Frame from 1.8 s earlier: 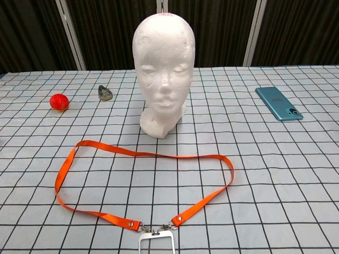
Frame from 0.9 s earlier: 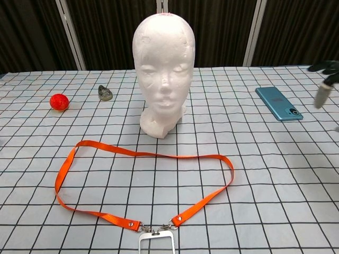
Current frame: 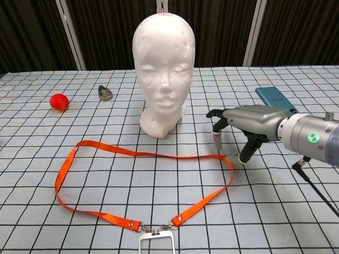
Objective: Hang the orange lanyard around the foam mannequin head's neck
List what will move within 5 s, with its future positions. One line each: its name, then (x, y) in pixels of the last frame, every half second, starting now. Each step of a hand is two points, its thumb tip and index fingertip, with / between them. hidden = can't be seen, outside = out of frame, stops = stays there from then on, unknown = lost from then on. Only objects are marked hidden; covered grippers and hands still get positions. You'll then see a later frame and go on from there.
orange lanyard with badge holder: (142, 192) (142, 192) (142, 192) (146, 192) (149, 193) (150, 193) (150, 193) (153, 187) (163, 157) (163, 101) (165, 72)
left robot hand: outside outside outside (3, 121)/(24, 84) (46, 132)/(63, 105) (93, 146)/(104, 132) (101, 151)/(107, 146) (95, 137)/(99, 136) (77, 95)/(81, 93) (75, 48)/(79, 45) (86, 17)/(89, 14)
right robot hand: (228, 158)/(218, 149) (219, 159)/(213, 153) (219, 158)/(216, 155) (230, 151)/(228, 148) (237, 147)/(234, 144) (240, 146)/(236, 143) (241, 146)/(238, 143) (242, 136)/(239, 134) (246, 90)/(242, 87) (236, 26)/(233, 23) outside

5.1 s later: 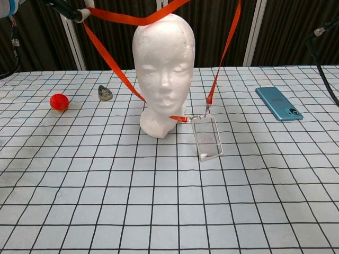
orange lanyard with badge holder: (165, 67) (168, 59) (170, 100) (171, 111) (171, 111) (171, 111) (171, 111) (171, 111) (172, 113) (178, 117) (183, 127)
left robot hand: (88, 11)/(91, 8) (95, 23)/(96, 19) (102, 54)/(106, 25) (90, 55)/(96, 14) (24, 66)/(33, 11) outside outside outside outside outside outside
right robot hand: outside (242, 0)/(237, 0) (237, 34)/(237, 4) (253, 29)/(251, 1) (312, 28)/(283, 20) (290, 82)/(254, 80) (243, 113)/(213, 110) (234, 123)/(207, 124) (240, 127)/(217, 136) (248, 136)/(224, 152) (252, 155)/(224, 175)

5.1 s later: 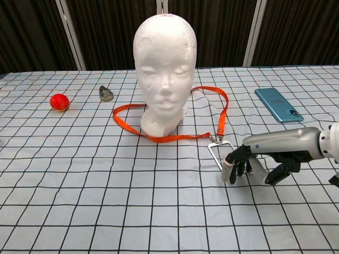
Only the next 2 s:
orange lanyard with badge holder: (184, 129) (184, 129) (184, 129) (185, 131) (189, 142)
right robot hand: (252, 159)/(224, 180) (253, 154)/(222, 177) (255, 141)/(223, 157) (259, 158)/(229, 175) (270, 170)/(233, 189)

